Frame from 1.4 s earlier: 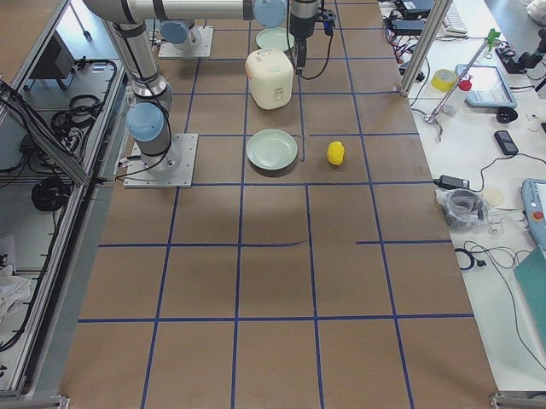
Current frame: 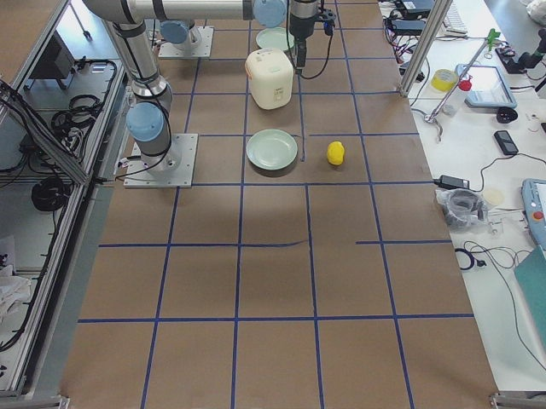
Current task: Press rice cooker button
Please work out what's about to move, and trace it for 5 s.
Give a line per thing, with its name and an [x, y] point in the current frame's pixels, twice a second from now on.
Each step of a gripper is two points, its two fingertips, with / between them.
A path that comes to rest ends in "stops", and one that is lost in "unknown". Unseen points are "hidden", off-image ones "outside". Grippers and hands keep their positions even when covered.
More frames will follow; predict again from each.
robot gripper: [299, 74]/[299, 72] [299, 73]/[299, 71] [298, 72]/[298, 70] [298, 71]/[298, 70] [297, 69]/[297, 67] [295, 66]/[295, 65] [288, 56]/[288, 55] [285, 59]/[285, 57] [281, 62]/[281, 60] [278, 66]/[278, 64] [276, 68]/[276, 66]

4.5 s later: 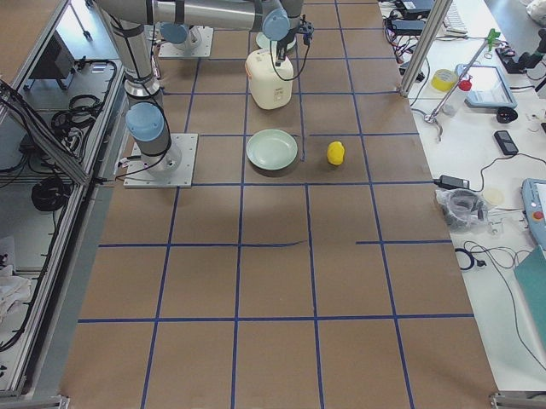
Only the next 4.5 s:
cream rice cooker lid: [270, 64] [270, 64] [270, 64] [270, 64] [269, 60] [266, 46] [262, 33] stops
robot gripper: [278, 66]/[278, 64] [276, 68]/[276, 66] [274, 69]/[274, 68] [275, 68]/[275, 66] [279, 64]/[279, 62] [289, 61]/[289, 59] [298, 58]/[298, 56] [300, 62]/[300, 61] [302, 67]/[302, 65] [304, 72]/[304, 70]

